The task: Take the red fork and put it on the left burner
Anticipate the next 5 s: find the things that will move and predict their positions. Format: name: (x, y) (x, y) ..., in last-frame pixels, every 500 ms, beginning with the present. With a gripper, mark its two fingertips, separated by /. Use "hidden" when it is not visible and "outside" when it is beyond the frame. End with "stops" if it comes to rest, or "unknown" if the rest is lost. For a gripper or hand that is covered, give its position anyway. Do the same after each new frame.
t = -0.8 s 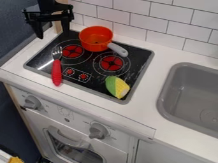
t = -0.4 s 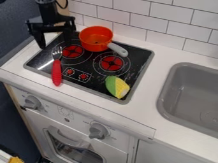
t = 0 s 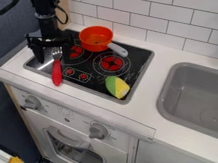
red-handled fork: (57, 67) (57, 67) (58, 67) (57, 68) (63, 75) (79, 92) (95, 109) (114, 128) (131, 133) (135, 113) (122, 91)
yellow and green toy corn: (117, 87) (117, 87) (117, 87) (117, 87) (117, 87) (117, 87) (117, 87) (117, 87) (117, 87) (115, 87) (103, 84)
black robot gripper: (41, 63)/(66, 62) (41, 70)/(65, 70) (49, 69)/(64, 70) (52, 69)/(64, 69) (57, 77)/(71, 77) (72, 94)/(87, 93) (87, 111)/(104, 109) (105, 130)/(123, 129) (123, 135)/(139, 135) (127, 115)/(143, 114) (115, 94)/(128, 91)

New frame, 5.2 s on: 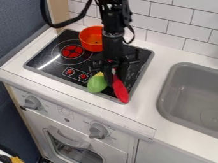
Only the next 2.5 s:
red-handled fork: (117, 82) (103, 68) (85, 61) (72, 52) (67, 52) (65, 52)
yellow and green toy corn: (98, 82) (89, 78) (76, 80) (80, 89) stops
black robot gripper: (110, 85)/(123, 81) (96, 70)/(107, 65) (79, 63)/(91, 59) (66, 54)/(77, 50) (61, 55)/(72, 51) (55, 57)/(71, 51)

